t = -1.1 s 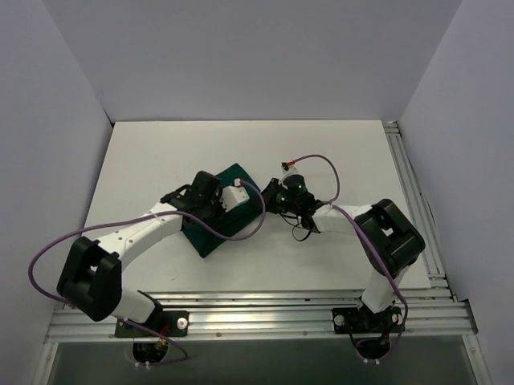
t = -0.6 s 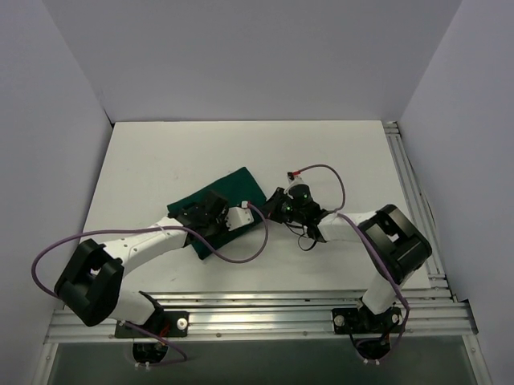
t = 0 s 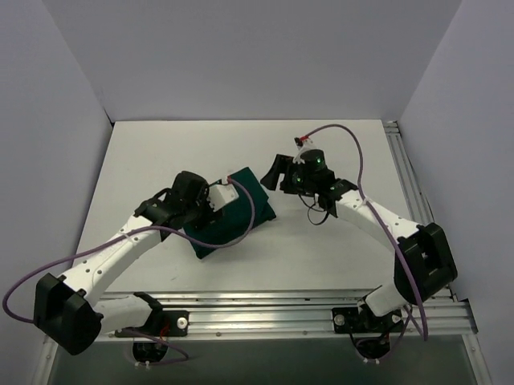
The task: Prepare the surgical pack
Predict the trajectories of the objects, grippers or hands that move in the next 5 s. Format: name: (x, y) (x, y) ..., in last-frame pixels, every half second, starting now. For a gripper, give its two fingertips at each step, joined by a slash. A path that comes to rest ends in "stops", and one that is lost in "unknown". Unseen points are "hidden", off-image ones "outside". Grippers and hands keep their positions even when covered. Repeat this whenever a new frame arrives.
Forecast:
folded dark green drape pack: (224, 212) (225, 213) (228, 214) (230, 215) (230, 215) (230, 215) (230, 215) (230, 215) (231, 215) (213, 215) (186, 206)
robot's left gripper: (197, 203)/(207, 220) (176, 206)/(192, 221) (170, 209)/(186, 224) (166, 200)/(183, 214) (159, 204)/(177, 217) (159, 205)/(177, 218) (159, 205)/(177, 218) (156, 205)/(175, 218) (154, 204)/(173, 217) (150, 204)/(170, 216) (148, 202)/(168, 215)
robot's right gripper: (261, 182)/(279, 184) (248, 197)/(262, 196) (257, 209)/(269, 209) (260, 180)/(265, 179) (231, 222)/(232, 221) (234, 230)/(235, 229) (252, 186)/(266, 183) (261, 208)/(274, 207) (266, 207)/(269, 208) (244, 211)/(247, 212) (213, 204)/(215, 205)

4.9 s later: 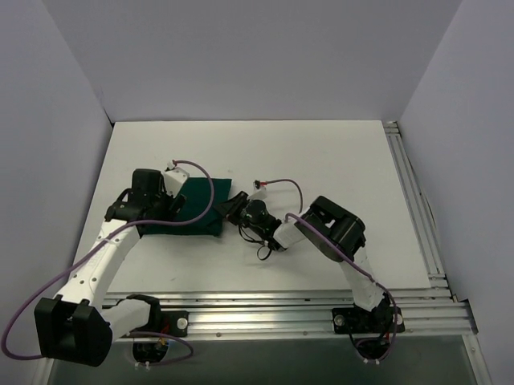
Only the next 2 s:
folded dark green drape pack: (186, 207) (181, 197) (182, 195) stops
robot's left gripper: (148, 202)/(169, 215) (147, 202)/(168, 214) (147, 202)/(168, 214) (135, 203)/(158, 213) (88, 238)/(114, 237)
robot's right gripper: (215, 205)/(217, 207) (212, 193)/(215, 195) (215, 188)/(221, 191) (230, 169)/(251, 175) (320, 174)/(346, 186)

